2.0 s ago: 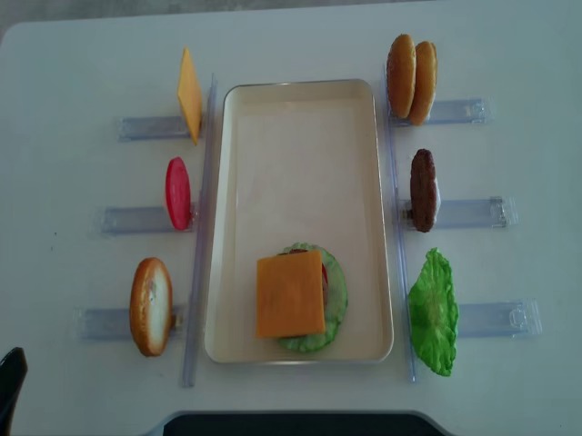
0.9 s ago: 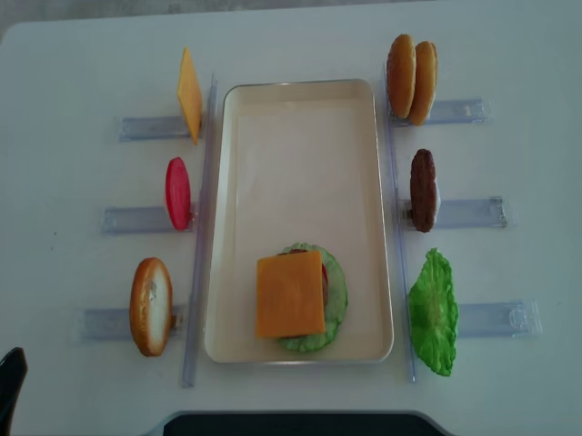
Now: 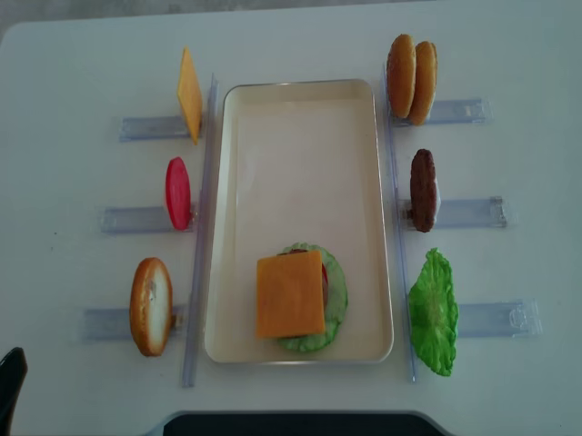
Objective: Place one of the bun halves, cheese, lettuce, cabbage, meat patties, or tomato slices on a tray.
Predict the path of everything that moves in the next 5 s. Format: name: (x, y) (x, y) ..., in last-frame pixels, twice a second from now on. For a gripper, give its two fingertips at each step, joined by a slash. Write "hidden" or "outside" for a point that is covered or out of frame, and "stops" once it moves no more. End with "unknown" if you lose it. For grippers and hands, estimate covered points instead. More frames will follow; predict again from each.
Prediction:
right gripper: outside outside outside (569, 77)/(580, 77) (546, 64)/(580, 61) (524, 27)/(580, 22) (512, 14)/(576, 8) (469, 17)/(531, 9) (402, 20)/(460, 9) (377, 27)/(434, 15) (381, 48)/(433, 33)

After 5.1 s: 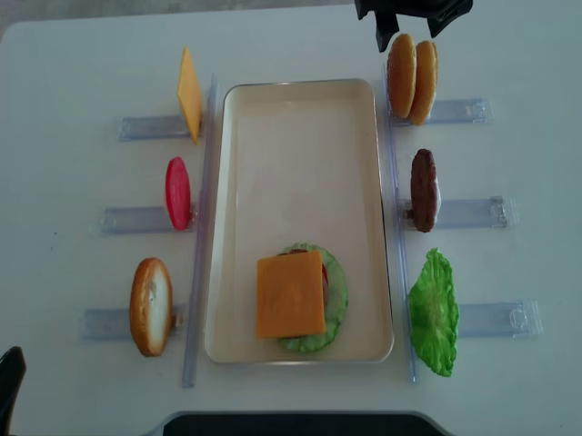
sesame bun top: (401, 76) (401, 76) (401, 76) (401, 76) (400, 76) (399, 76) (397, 74) (399, 60) (403, 21) (407, 6) (436, 58)
right gripper: (382, 51)/(433, 36) (385, 64)/(434, 51) (378, 62)/(425, 50) (376, 69)/(421, 57) (384, 68)/(418, 59) (391, 66)/(415, 60) (394, 64)/(410, 58) (395, 49)/(412, 43) (398, 12)/(416, 7) outside (434, 47)/(453, 42)

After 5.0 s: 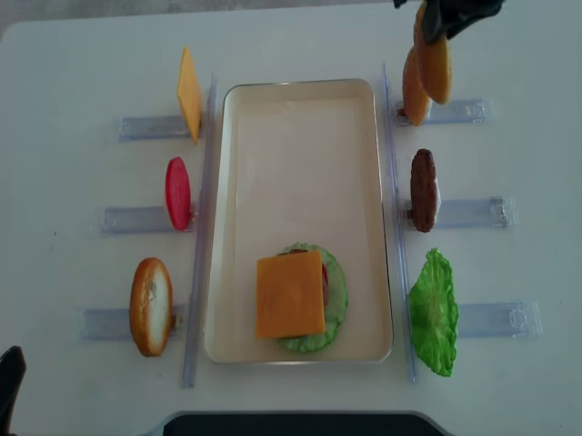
sesame bun top: (432, 53) (480, 113) (492, 155) (494, 193) (459, 221) (364, 222) (347, 223) (336, 235) (325, 247) (313, 261) (303, 255)
right gripper: (430, 42)/(449, 37) (481, 107)/(501, 100) (494, 149)/(513, 144) (497, 186)/(515, 184) (466, 213)/(482, 213) (381, 205)/(391, 206) (365, 205)/(374, 207) (356, 217)/(364, 218) (346, 229)/(354, 230) (337, 245)/(344, 246) (322, 238)/(329, 240)

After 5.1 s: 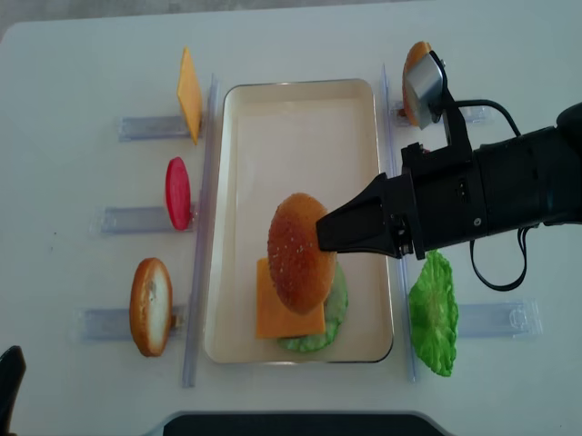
sesame bun top: (301, 253) (324, 226) (301, 236) (286, 248) (275, 263) (273, 270) (273, 275) (274, 280) (276, 275) (281, 265) (283, 263)
right gripper: (319, 236)/(326, 238) (339, 209)/(346, 212) (314, 220)/(322, 223) (297, 233)/(305, 236) (282, 250)/(291, 252) (280, 255)/(290, 257) (282, 259)/(291, 260) (283, 262)/(293, 264) (287, 256)/(296, 258) (291, 248)/(300, 250) (292, 245)/(301, 248)

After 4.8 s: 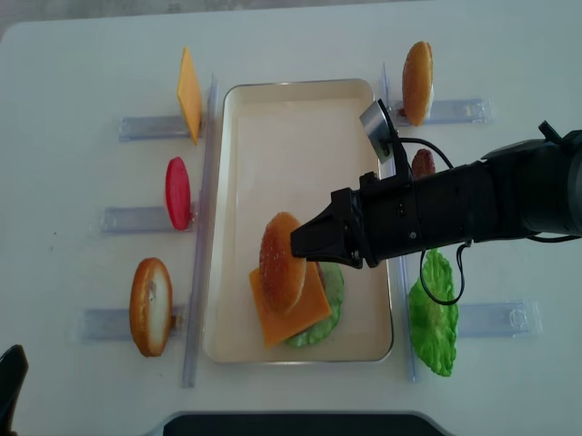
sesame bun top: (283, 263) (283, 263) (291, 264) (300, 267) (304, 268) stops
right gripper: (292, 245)/(301, 248) (292, 245)/(301, 248) (291, 246)/(312, 253) (293, 251)/(325, 259) (299, 254)/(334, 260) (305, 252)/(341, 257) (307, 222)/(346, 227) (349, 132)/(385, 134) (437, 79)/(463, 76) (552, 18)/(560, 15) outside

